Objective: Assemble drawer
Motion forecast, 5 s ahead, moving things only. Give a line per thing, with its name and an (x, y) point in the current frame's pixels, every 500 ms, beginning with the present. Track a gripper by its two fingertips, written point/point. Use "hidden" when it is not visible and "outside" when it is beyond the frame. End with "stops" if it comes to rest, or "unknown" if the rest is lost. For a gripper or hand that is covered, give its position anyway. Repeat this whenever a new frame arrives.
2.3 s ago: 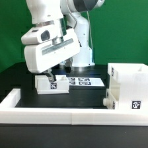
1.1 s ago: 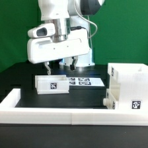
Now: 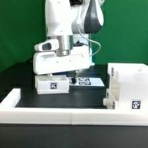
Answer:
white drawer with knob: (52, 84) (52, 84) (53, 85) (58, 83) (64, 84) (70, 85) (72, 86) (77, 87) (81, 88) (88, 88) (90, 88)
gripper: (54, 85)/(72, 83) (59, 86)/(70, 85) (64, 86)/(65, 85) (68, 83)/(69, 83) (77, 82)/(78, 82) (75, 83)/(75, 83) (72, 84)/(72, 83) (74, 84)/(74, 84) (76, 85)/(76, 85) (83, 85)/(83, 85) (84, 86)/(84, 85)

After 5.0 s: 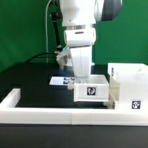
white drawer with knob: (90, 88) (95, 87) (95, 88) (94, 88) (94, 87) (96, 86) (99, 87) (103, 87) (107, 87) stops
gripper: (84, 86)/(84, 85) (87, 86)/(87, 85) (86, 87)/(86, 87) (86, 85)/(86, 85) (86, 85)/(86, 85) (87, 84)/(86, 84) (90, 85)/(90, 85) (93, 85)/(93, 85) (97, 85)/(97, 85) (98, 87)/(96, 83) (98, 80)/(95, 74)

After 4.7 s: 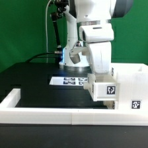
white drawer with knob: (108, 87) (108, 87) (108, 87) (108, 87) (108, 87) (111, 87) (114, 87) (114, 87) (118, 87) (122, 87) (126, 87)
gripper: (99, 86)/(96, 81) (93, 74)/(90, 69) (77, 78)/(74, 71) (74, 81)/(71, 74) (80, 88)/(78, 79) (93, 89)/(91, 80) (96, 89)/(93, 80) (95, 90)/(93, 80) (101, 91)/(95, 82) (104, 92)/(99, 83) (107, 93)/(103, 84)

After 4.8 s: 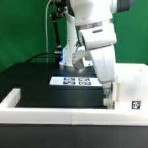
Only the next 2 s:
gripper: (107, 92)/(103, 83) (108, 93)/(103, 84) (105, 93)/(101, 84) (110, 90)/(105, 82) (81, 88)/(79, 80)

